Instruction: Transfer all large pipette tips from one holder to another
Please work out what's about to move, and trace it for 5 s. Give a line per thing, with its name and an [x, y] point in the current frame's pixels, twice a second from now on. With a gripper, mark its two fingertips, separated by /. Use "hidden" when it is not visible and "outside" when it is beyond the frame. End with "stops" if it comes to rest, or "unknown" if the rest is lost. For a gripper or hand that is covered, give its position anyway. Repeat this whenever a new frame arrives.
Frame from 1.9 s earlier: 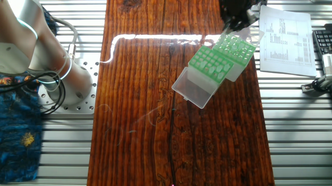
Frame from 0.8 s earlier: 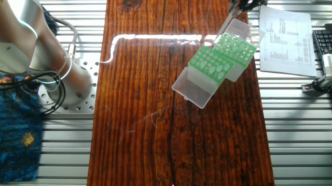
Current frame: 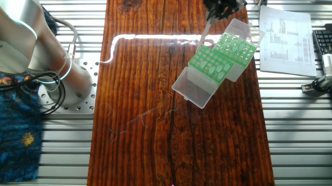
large clear pipette tip: [204, 36] [205, 39] [205, 41] [204, 43] [203, 43] [203, 44] [202, 45] [200, 52] [198, 58] [197, 61] [197, 61]
gripper: [208, 20]/[211, 22] [209, 26]/[212, 28] [210, 28]/[212, 30] [207, 31]/[209, 33] [206, 31]/[208, 33] [204, 32]/[206, 34] [205, 34]/[207, 35] [205, 33]/[209, 37] [207, 33]/[212, 37] [222, 30]/[226, 34] [226, 34]/[230, 38]

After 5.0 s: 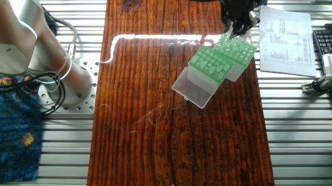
gripper: [226, 34]/[230, 38] [227, 41]/[231, 45] [223, 42]/[227, 45] [223, 44]/[227, 47] [223, 41]/[227, 45] [221, 44]/[225, 48] [221, 44]/[225, 47] [221, 44]/[226, 48] [222, 45]/[226, 48] [223, 45]/[225, 47] [224, 41]/[226, 43]

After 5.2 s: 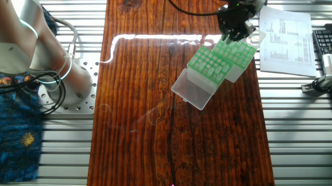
large clear pipette tip: [222, 47] [228, 41] [233, 35] [233, 30] [226, 33] [221, 36] [220, 41] [217, 44] [215, 46] [217, 47] [220, 47]
gripper: [225, 39]/[228, 41] [232, 35]/[234, 37] [238, 26]/[240, 28] [237, 18]/[239, 20] [231, 19]/[233, 21] [221, 28]/[223, 30] [221, 32]/[224, 34] [219, 35]/[221, 37] [218, 38]/[221, 40] [219, 38]/[221, 40] [222, 37]/[225, 38]

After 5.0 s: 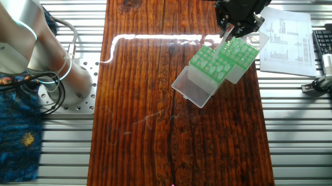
large clear pipette tip: [220, 47] [220, 47] [222, 48] [221, 48] [220, 49] [219, 50] [213, 60] [210, 66] stops
gripper: [222, 37]/[225, 38] [222, 38]/[225, 40] [223, 39]/[226, 40] [222, 40]/[225, 41] [218, 41]/[221, 43] [220, 43]/[223, 45] [220, 44]/[223, 46] [220, 43]/[226, 46] [225, 38]/[231, 42] [225, 31]/[230, 35] [223, 32]/[228, 35]

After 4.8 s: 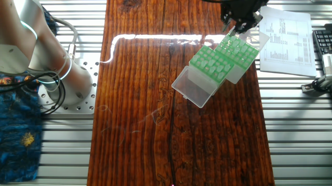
gripper: [224, 31]/[228, 35] [225, 34]/[230, 37] [224, 34]/[229, 38] [223, 36]/[228, 39] [221, 38]/[226, 42] [222, 39]/[226, 42] [222, 38]/[226, 42] [222, 39]/[226, 42] [223, 39]/[225, 41] [225, 38]/[227, 39] [225, 35]/[228, 36]

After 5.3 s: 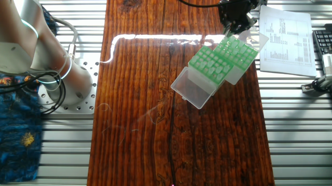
large clear pipette tip: [223, 41] [226, 38] [227, 36] [230, 32] [233, 27] [231, 24] [222, 26] [215, 32] [213, 36] [211, 39] [209, 42]
gripper: [226, 33]/[228, 35] [229, 30]/[231, 32] [229, 27]/[232, 29] [233, 22]/[235, 24] [236, 16]/[238, 18] [234, 9]/[236, 11] [222, 16]/[224, 18] [216, 20]/[218, 21] [213, 27]/[216, 29] [210, 31]/[212, 32] [209, 32]/[212, 34]

